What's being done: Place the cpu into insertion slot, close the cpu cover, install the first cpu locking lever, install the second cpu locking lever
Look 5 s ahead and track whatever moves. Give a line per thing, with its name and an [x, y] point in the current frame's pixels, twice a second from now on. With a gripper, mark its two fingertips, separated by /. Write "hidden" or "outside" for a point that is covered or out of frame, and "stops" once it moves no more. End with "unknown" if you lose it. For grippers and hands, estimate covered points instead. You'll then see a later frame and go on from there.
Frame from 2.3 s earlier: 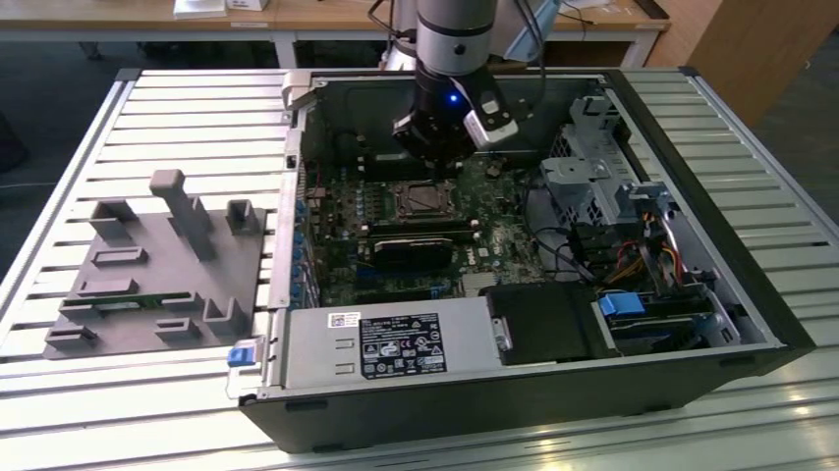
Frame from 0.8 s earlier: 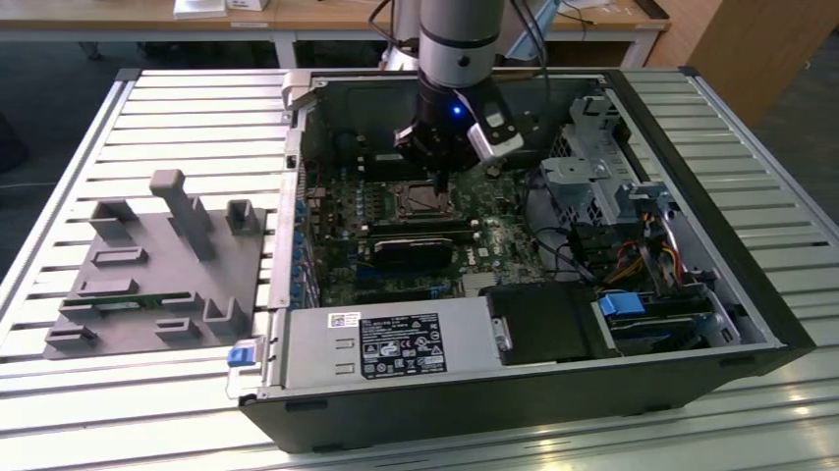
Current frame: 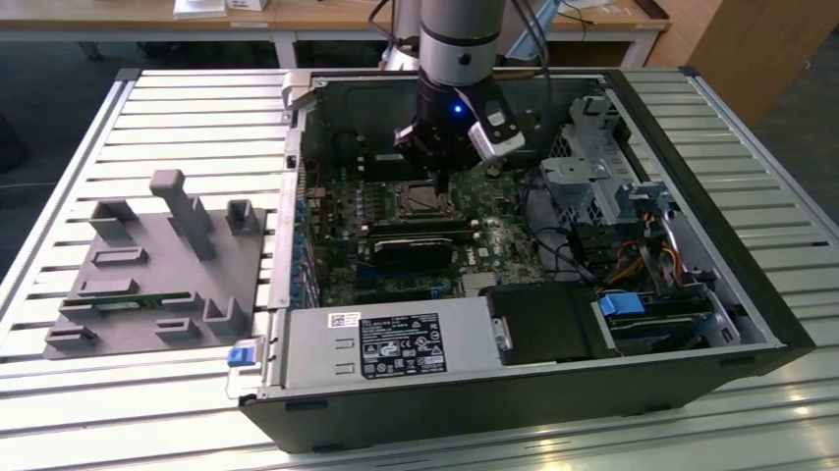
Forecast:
gripper: [440, 196]/[439, 196] [440, 197]/[440, 197] [440, 202]/[440, 202] [440, 200]/[439, 200] [440, 203]/[440, 203] [441, 207]/[441, 207] [437, 209]/[436, 209] [434, 210]/[433, 210] [433, 211]/[433, 211] [430, 212]/[429, 212] [425, 214]/[424, 214]

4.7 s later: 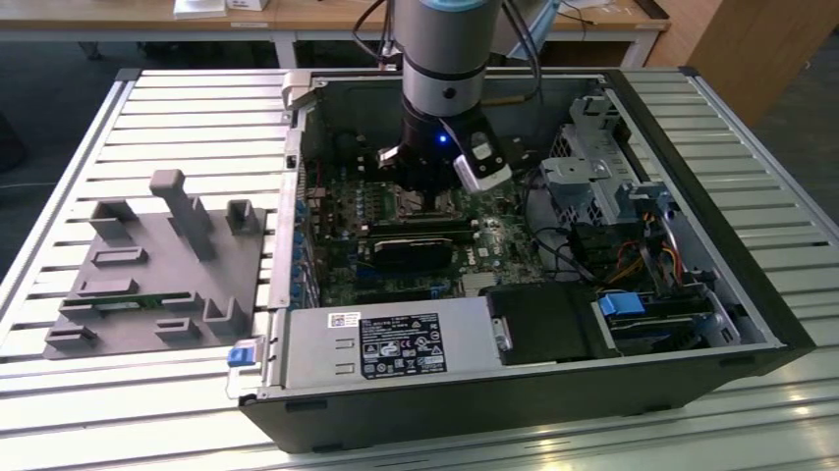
gripper: [428, 213]/[427, 213] [423, 215]/[422, 215] [421, 218]/[420, 218] [414, 219]/[414, 219] [412, 222]/[412, 222] [410, 223]/[410, 223] [407, 223]/[407, 223] [406, 225]/[406, 225] stops

